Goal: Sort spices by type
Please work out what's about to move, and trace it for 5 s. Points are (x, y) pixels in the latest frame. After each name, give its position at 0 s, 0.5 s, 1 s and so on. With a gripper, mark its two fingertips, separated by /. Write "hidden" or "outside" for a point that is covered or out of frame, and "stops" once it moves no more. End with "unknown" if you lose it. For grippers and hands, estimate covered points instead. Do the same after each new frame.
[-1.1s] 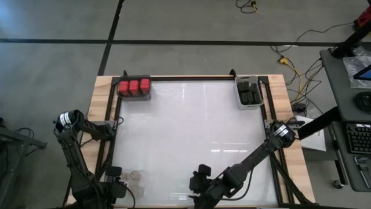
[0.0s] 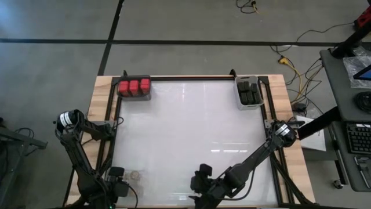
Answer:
robot's left gripper: (121, 187)/(119, 195) (121, 187)/(119, 196) (121, 186)/(119, 195) (121, 186)/(119, 195) (120, 188)/(119, 194) (119, 188)/(117, 194) (119, 187)/(118, 194) (119, 188)/(117, 198) (141, 186)/(139, 195) (165, 157)/(164, 164) (169, 125)/(170, 131)
robot's right gripper: (190, 196)/(192, 182) (190, 198)/(192, 183) (190, 198)/(192, 183) (190, 198)/(192, 183) (190, 198)/(192, 183) (190, 199)/(192, 183) (190, 199)/(192, 183) (190, 199)/(192, 182) (177, 195)/(178, 178) (176, 169)/(176, 156) (200, 138)/(202, 128)

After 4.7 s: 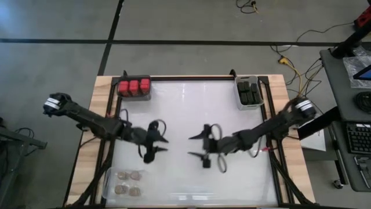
robot's left gripper: (168, 144)/(168, 151) (168, 118)/(170, 123) (157, 119)/(158, 125) (149, 119)/(149, 125) (147, 118)/(147, 124) (149, 117)/(149, 123) stops
robot's right gripper: (185, 155)/(186, 142) (209, 135)/(209, 127) (229, 128)/(229, 126) (238, 121)/(238, 121) (236, 121)/(236, 121) (232, 124)/(232, 124) (231, 126)/(231, 126) (232, 122)/(232, 122) stops

